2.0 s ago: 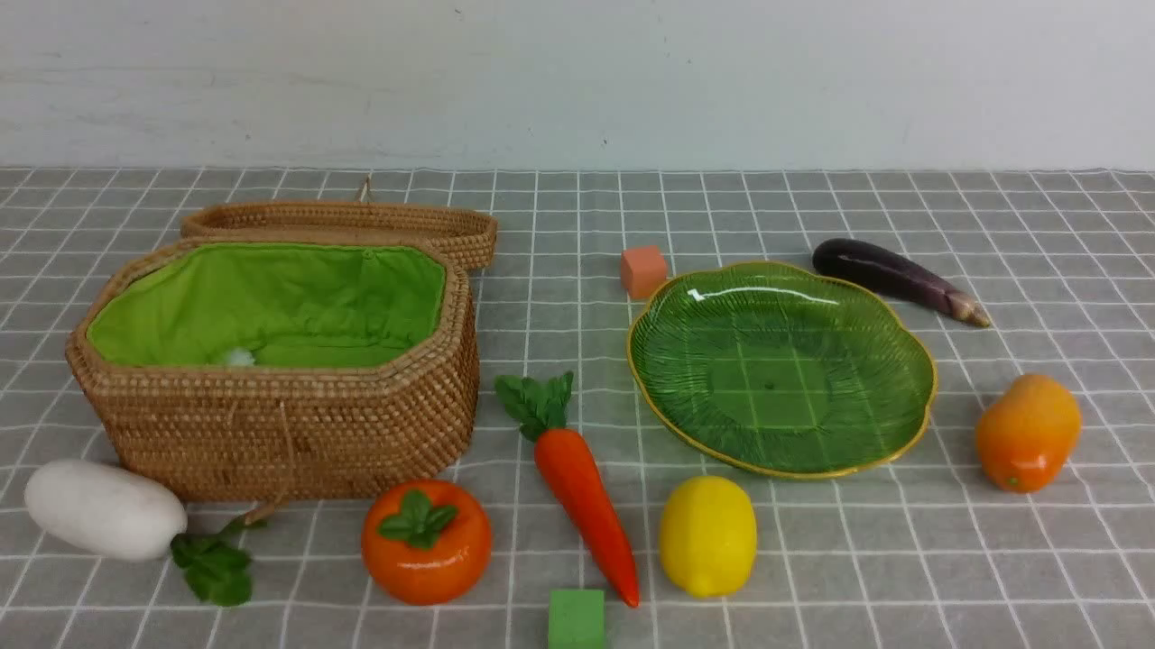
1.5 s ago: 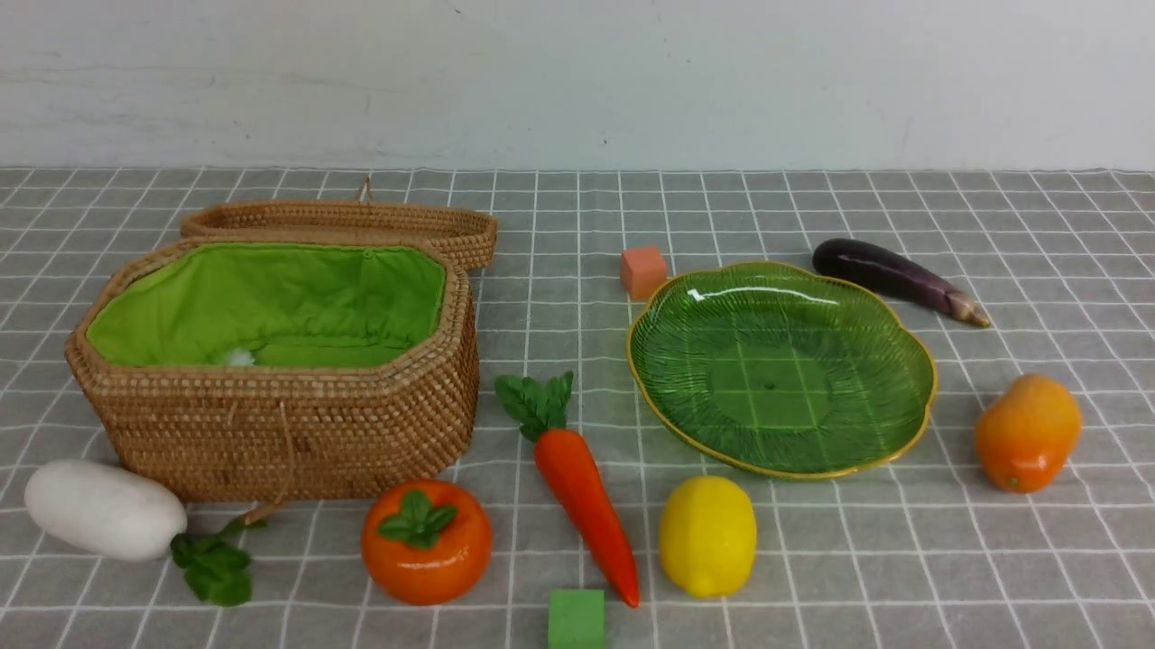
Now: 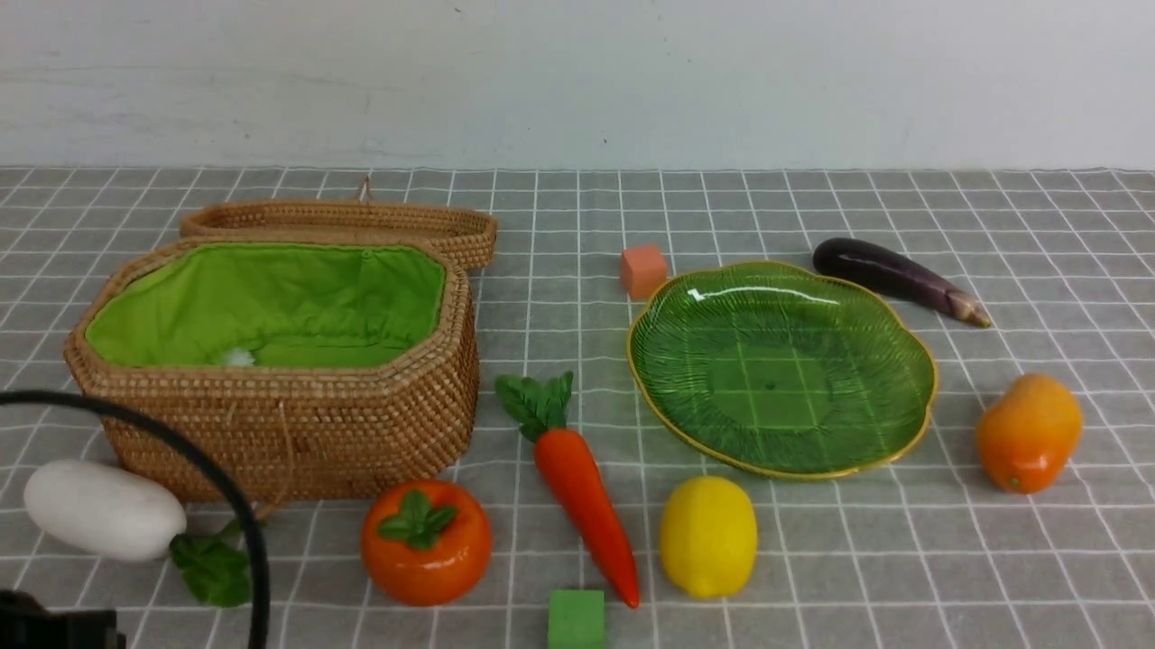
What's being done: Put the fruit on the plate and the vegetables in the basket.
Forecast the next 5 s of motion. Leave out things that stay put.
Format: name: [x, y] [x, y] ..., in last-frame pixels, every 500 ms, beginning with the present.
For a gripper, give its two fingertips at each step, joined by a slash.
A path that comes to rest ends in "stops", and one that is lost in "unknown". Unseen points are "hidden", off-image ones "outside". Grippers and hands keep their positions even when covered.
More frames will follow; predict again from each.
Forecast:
white radish with leaves: [123, 519] [123, 519] [123, 519] [114, 529] [74, 553] [36, 548] [58, 225] [258, 249] [283, 299] [316, 362] [316, 368]
robot's left gripper: outside outside outside/[14, 498] [11, 525]/[65, 451] outside/[59, 486] outside/[27, 473] [42, 120]/[136, 152] [315, 199]/[331, 272] [310, 195]/[338, 285] [392, 303]/[393, 303] [429, 536]/[452, 566]
robot's right gripper: outside outside outside outside outside [1151, 588]/outside outside outside outside outside outside

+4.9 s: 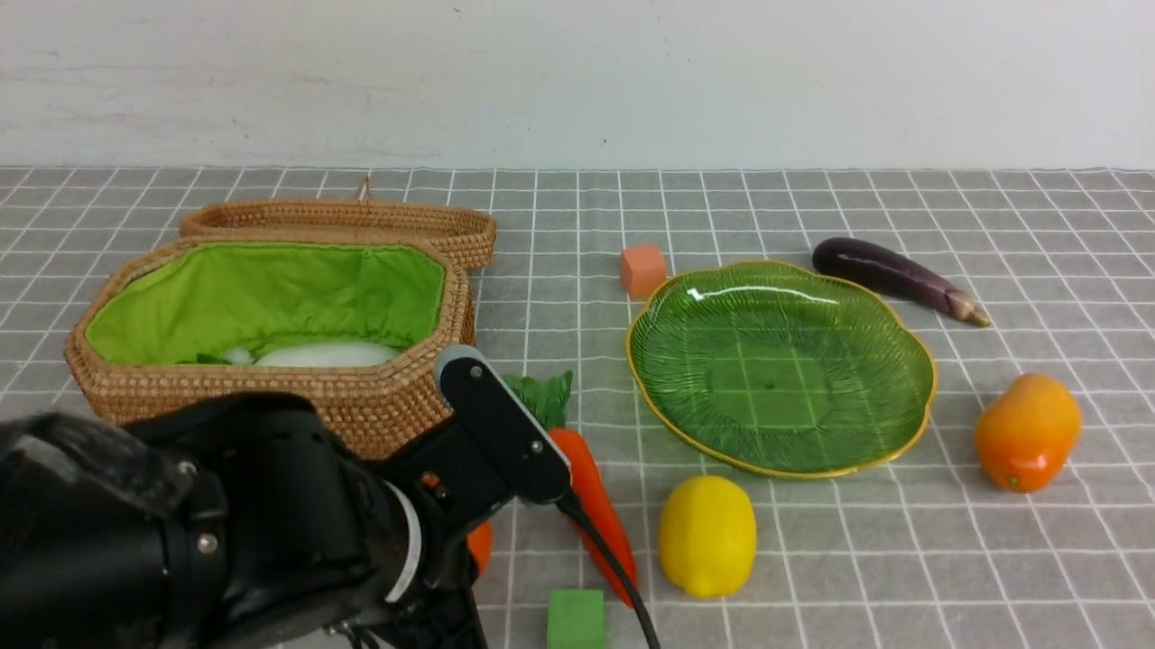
orange persimmon: [426, 543] hidden hidden [419, 528] [414, 529] hidden [749, 361] [754, 370] [794, 402] stops
robot's left gripper: [435, 562]/[443, 573] [427, 523]/[476, 603] [425, 483]/[478, 555] [402, 498]/[458, 566] [388, 503]/[441, 555] [427, 519]/[489, 571] [716, 336]/[783, 385] [747, 353]/[800, 393] [696, 311]/[773, 351] [621, 469]/[636, 475] [535, 491]/[615, 513]

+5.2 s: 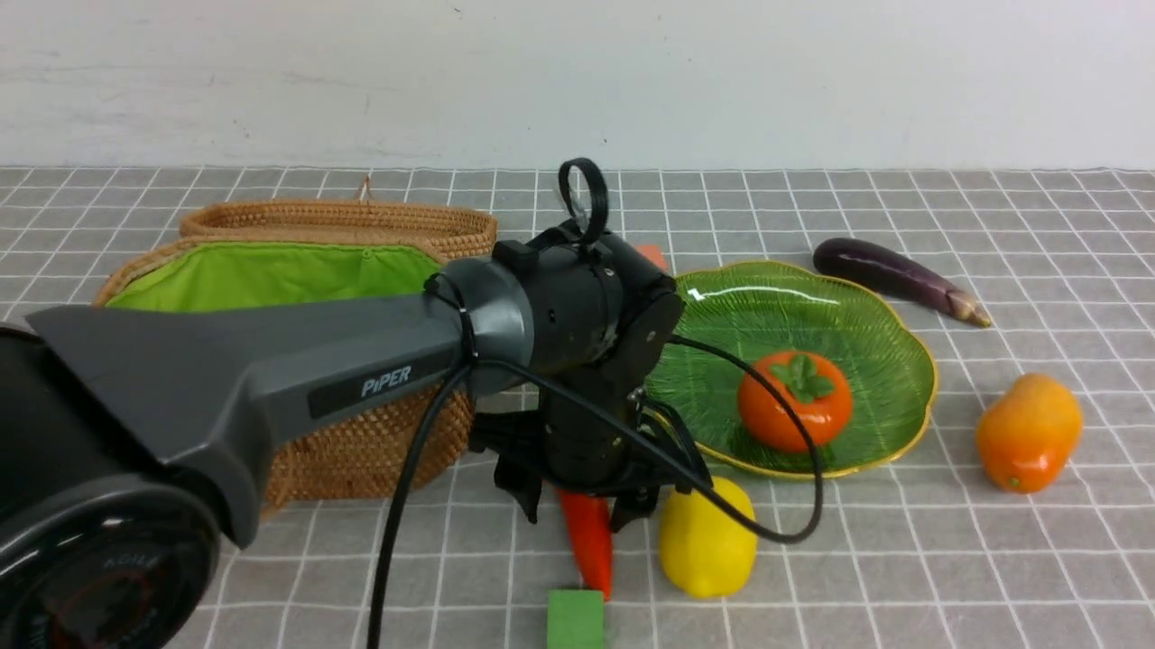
carrot with leaves: [579, 480] [576, 471] [532, 261] [358, 269] [327, 322] [307, 326] hidden [307, 323] stops
yellow lemon: [707, 535] [707, 535] [707, 535] [707, 535] [707, 535] [707, 535] [708, 536] [711, 539] [669, 510] [704, 355] [762, 310]
robot's left gripper: [539, 505]/[613, 519] [551, 520]/[590, 527] [460, 302]/[498, 332] [246, 243]/[255, 283] [231, 233]/[267, 302] [616, 405]/[621, 408] [641, 515]/[744, 547] [671, 518]/[767, 544] [624, 528]/[705, 561] [668, 327]/[741, 353] [662, 301]/[744, 335]

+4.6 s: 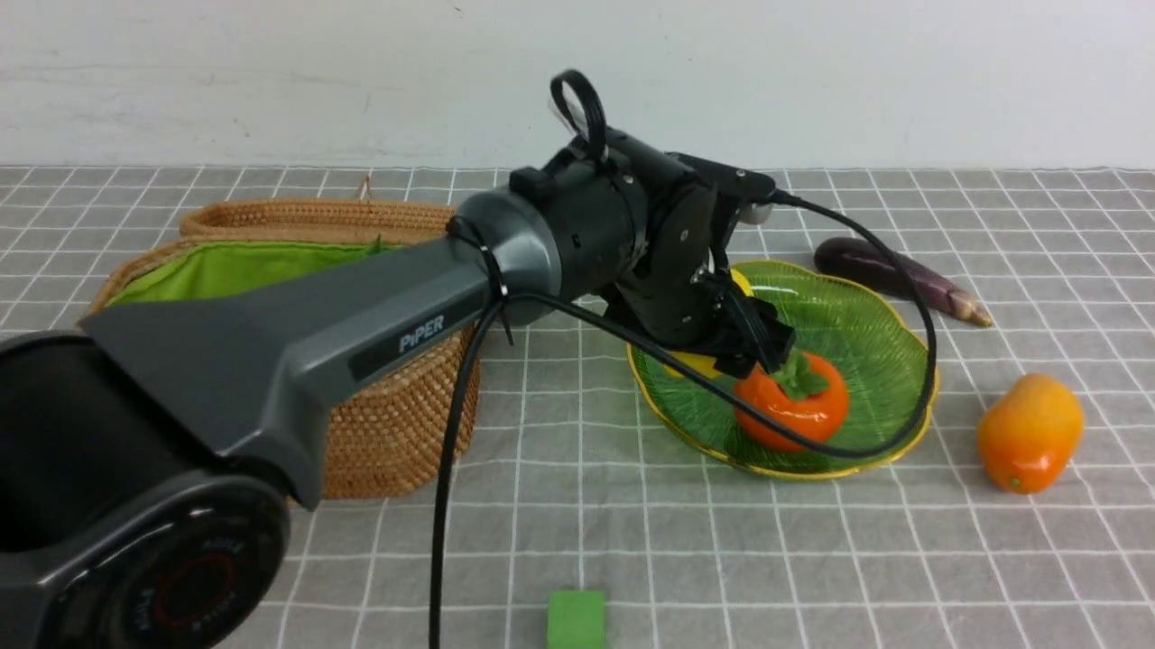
yellow lemon: [711, 324] [774, 306] [799, 319] [810, 335] stops
orange mango: [1029, 433] [1029, 433] [1029, 433] [1028, 432] [1028, 423] [1008, 393] [895, 374] [783, 354] [693, 339] stops
purple eggplant: [899, 278] [899, 278] [899, 278] [899, 278] [899, 278] [899, 278] [899, 278] [899, 278] [899, 278] [898, 272] [906, 226]
robot's left gripper: [673, 333]/[744, 359] [650, 293]/[730, 325] [561, 163]/[561, 163] [314, 305]/[314, 305] [243, 500]/[243, 500] [270, 428]/[270, 428] [286, 419]/[286, 419] [291, 403]/[291, 403] [315, 373]/[315, 373] [318, 357]/[318, 357] [324, 290]/[324, 290]
robot's right gripper: outside outside [1129, 458]/outside [1040, 403]/[1096, 426] [969, 424]/[1046, 461] [904, 349]/[974, 375] [661, 314]/[724, 331] [733, 275]/[795, 283] [926, 257]/[974, 244] [895, 308]/[937, 291] [911, 307]/[932, 297]

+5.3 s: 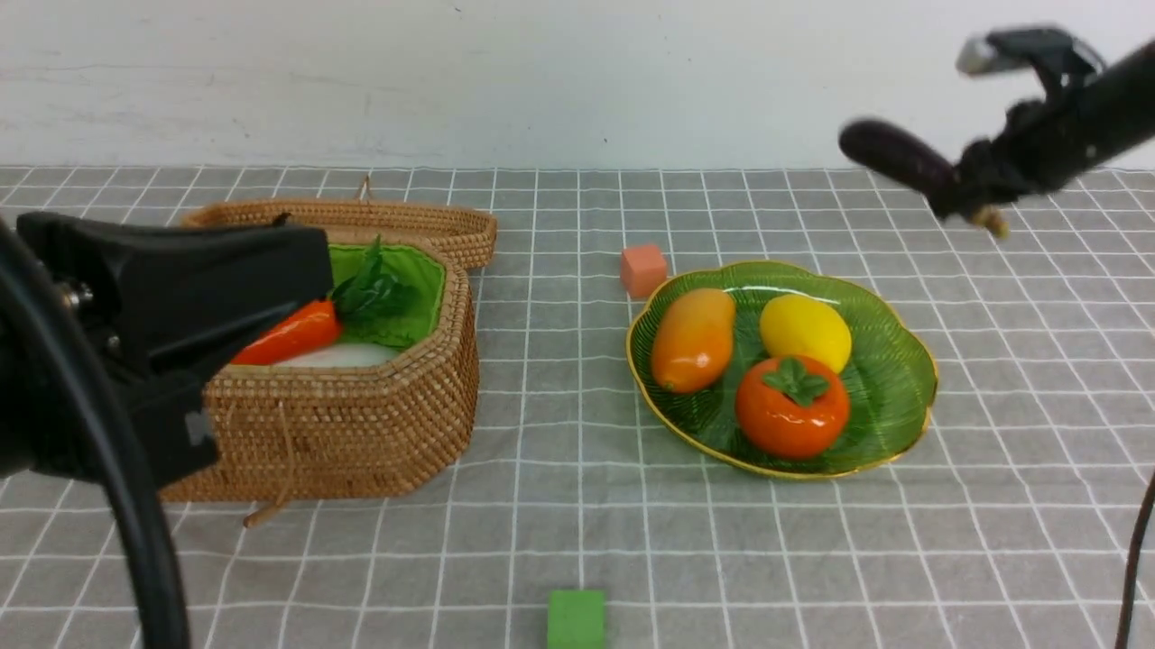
purple eggplant: [919, 169] [451, 124] [274, 216] hidden hidden hidden hidden hidden hidden hidden hidden
robot's left gripper: [318, 251]/[318, 251] [45, 264]/[45, 264] outside outside [61, 517]/[61, 517] [90, 573]/[92, 574] [79, 602]/[83, 603] [69, 620]/[75, 622] [54, 644]/[62, 647] [52, 644]/[64, 647] outside
robot's right gripper: [924, 211]/[949, 205] [485, 183]/[507, 169] [320, 272]/[346, 248] [377, 230]/[434, 184] [815, 240]/[815, 240] [1051, 562]/[1052, 561] [1117, 561]/[1119, 560] outside outside stops

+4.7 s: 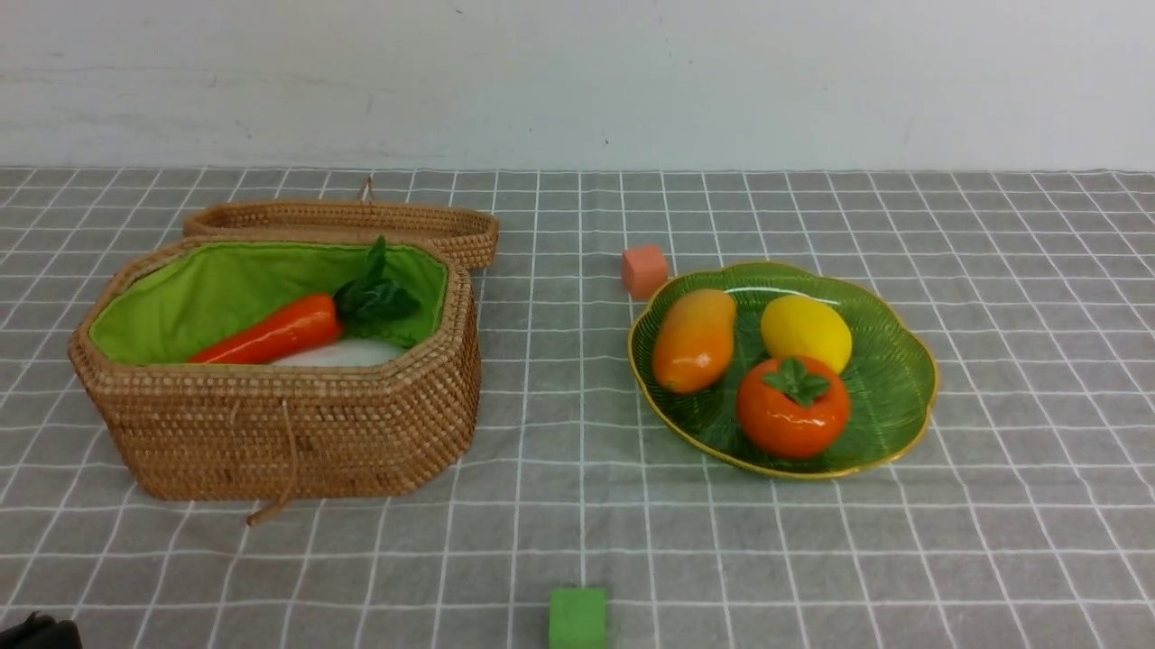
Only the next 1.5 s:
robot's left gripper: [42, 637]/[55, 641] outside outside outside

